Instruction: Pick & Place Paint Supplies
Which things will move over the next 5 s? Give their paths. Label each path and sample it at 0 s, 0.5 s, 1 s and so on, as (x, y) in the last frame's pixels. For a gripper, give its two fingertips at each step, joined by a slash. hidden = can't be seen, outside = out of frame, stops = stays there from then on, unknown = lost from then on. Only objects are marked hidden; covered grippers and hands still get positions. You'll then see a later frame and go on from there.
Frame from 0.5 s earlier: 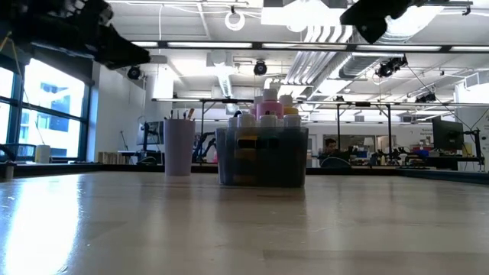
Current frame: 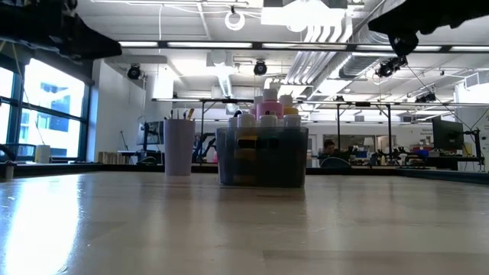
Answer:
robot's left gripper: (122, 52)/(121, 46) (124, 72)/(124, 67) (125, 70)/(124, 65) (134, 87)/(134, 81) (135, 92)/(133, 87) (130, 84)/(123, 80) stops
robot's right gripper: (366, 24)/(366, 24) (388, 19)/(387, 19) (389, 35)/(389, 35) (380, 67)/(380, 67) (381, 75)/(381, 76) (378, 87)/(378, 87) stops

